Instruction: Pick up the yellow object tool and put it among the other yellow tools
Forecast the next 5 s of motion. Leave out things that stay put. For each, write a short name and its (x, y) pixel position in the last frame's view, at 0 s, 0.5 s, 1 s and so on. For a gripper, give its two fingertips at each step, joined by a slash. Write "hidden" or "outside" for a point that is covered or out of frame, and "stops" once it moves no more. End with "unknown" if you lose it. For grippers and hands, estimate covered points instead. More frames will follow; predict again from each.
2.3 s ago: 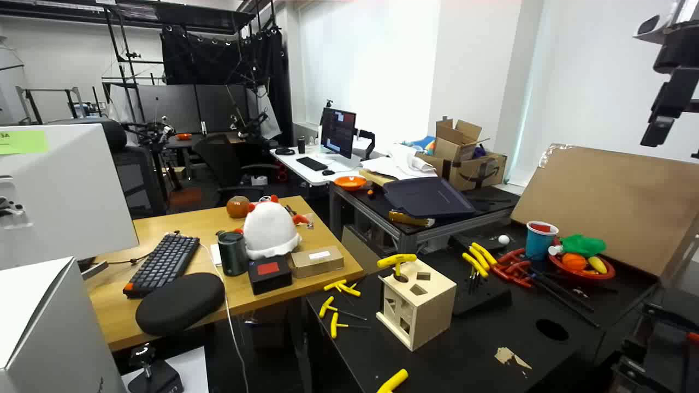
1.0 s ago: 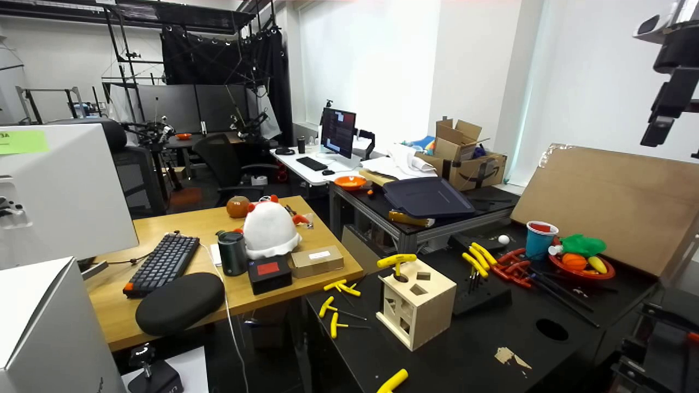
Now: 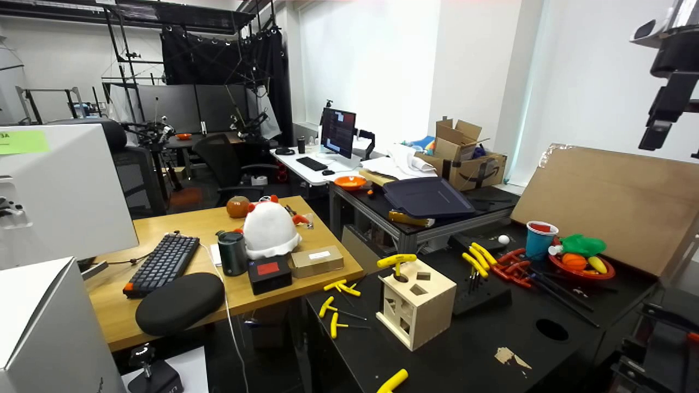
gripper: (642, 149)/(647, 147) (590, 173)/(591, 174) (523, 204)/(519, 217) (483, 246)/(482, 264) (442, 261)/(441, 279) (419, 258)/(421, 276) (398, 251)/(405, 271) (401, 252)/(409, 272) (401, 253)/(409, 274) (398, 257)/(407, 278) (392, 249)/(401, 270)

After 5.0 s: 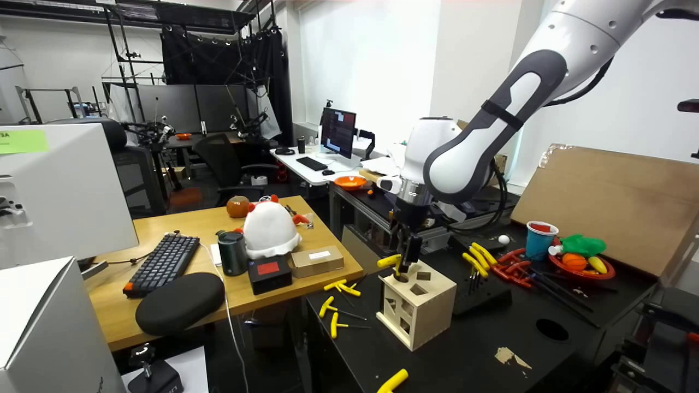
yellow T-handle hex key: (398, 275) (398, 275) (398, 275) (398, 275) (398, 275) (398, 275) (398, 275) (398, 275) (397, 273) (393, 259) (389, 245)
gripper: (392, 249)/(401, 270) (388, 254)/(400, 274) (386, 257)/(400, 275) (382, 252)/(397, 269) (390, 252)/(406, 269) (393, 257)/(409, 273) (392, 255)/(404, 267) (397, 262)/(400, 265) (396, 260)/(399, 264) (387, 243)/(390, 246) (387, 227)/(390, 231)

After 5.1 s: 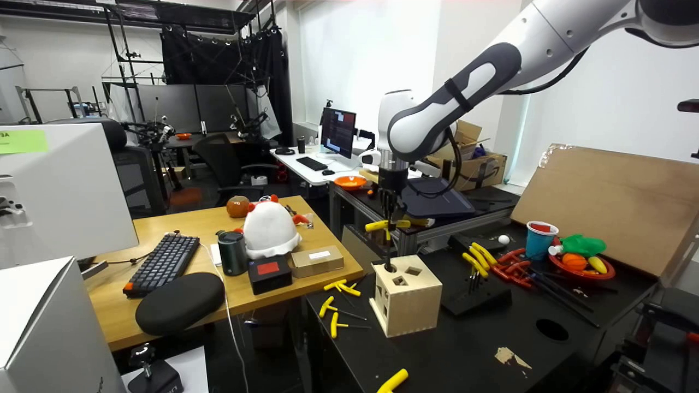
yellow T-handle hex key: (388, 241) (388, 231) (389, 216) (395, 207) (402, 207) (417, 203) (435, 199) (453, 198) (460, 201) stops
gripper: (387, 226)/(390, 229) (388, 215)/(390, 219) (390, 199)/(392, 202) (399, 190)/(401, 193) (405, 191)/(406, 194) (417, 185)/(418, 188) (440, 181)/(440, 185) (457, 181)/(455, 185) (467, 183)/(465, 187) stops

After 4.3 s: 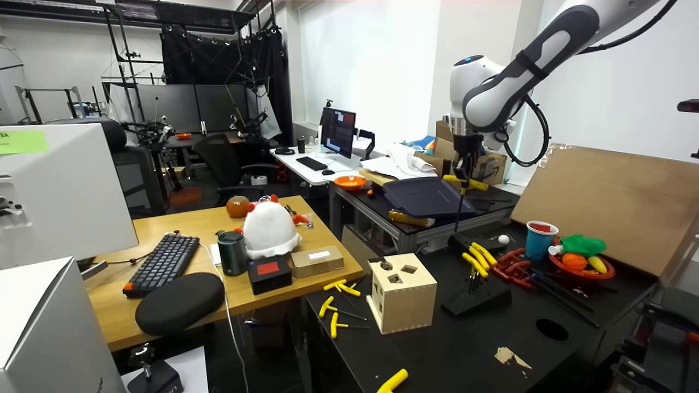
yellow T-handle hex key: (462, 200) (462, 200) (464, 201) (479, 188) (493, 190) (507, 194) (512, 200) (510, 208) (508, 216) (506, 223) (504, 227)
gripper: (467, 183)/(465, 186) (467, 183)/(465, 186) (470, 184)/(466, 187) (483, 172)/(479, 176) (501, 174)/(497, 178) (514, 178)/(509, 182) (518, 188)/(513, 192) (516, 199)/(511, 202) (512, 204)/(507, 207) (510, 209)/(505, 212) (510, 215)/(505, 219)

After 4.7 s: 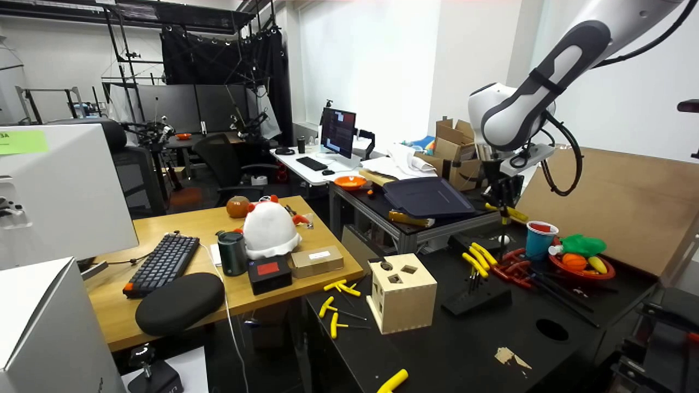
yellow T-handle hex key: (505, 226) (503, 229) (501, 232) (498, 235) (495, 239) (492, 242) stops
gripper: (510, 212)/(505, 215) (510, 217)/(505, 220) (509, 218)/(502, 221) (505, 222)/(498, 224) (504, 227)/(497, 229) (501, 231)/(494, 233) (496, 233)/(490, 235) (493, 230)/(486, 232) stops

